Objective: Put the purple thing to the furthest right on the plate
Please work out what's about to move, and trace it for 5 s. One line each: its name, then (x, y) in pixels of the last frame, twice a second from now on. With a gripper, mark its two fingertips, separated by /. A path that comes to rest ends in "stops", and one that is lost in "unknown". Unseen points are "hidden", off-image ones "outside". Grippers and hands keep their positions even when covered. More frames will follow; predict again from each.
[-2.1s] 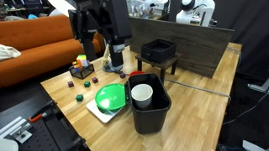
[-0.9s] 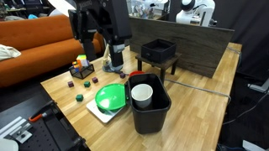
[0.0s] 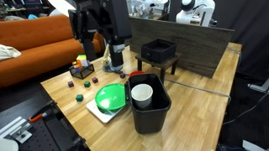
gripper: (117, 65)/(93, 60) (117, 65)/(93, 60) (117, 65)/(93, 60) (117, 65)/(93, 60) (117, 65)/(93, 60) (117, 65)/(93, 60) (117, 65)/(93, 60) (119, 56)/(95, 53) (119, 32)/(98, 33) (120, 33)/(100, 33) (122, 36)/(103, 35)

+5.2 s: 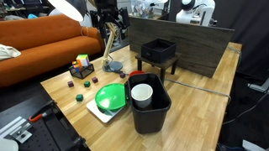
gripper: (123, 39)/(105, 39) (124, 39)/(106, 38) (123, 49)/(108, 45) (122, 60)/(107, 57) (122, 60)/(107, 56) (122, 61)/(108, 57) (120, 62)/(106, 58) (121, 72)/(108, 67) (127, 71)/(115, 67) (127, 72)/(115, 68) (126, 75)/(114, 71)

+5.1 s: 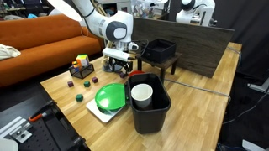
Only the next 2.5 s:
purple cube: (122, 75) (122, 75) (122, 73) (112, 70) (102, 79) (104, 86)
gripper: (126, 76)/(114, 72) (124, 76)/(117, 74) (123, 74)/(119, 73) (115, 70)/(111, 68) (101, 79)/(98, 77) (102, 88)/(99, 85)

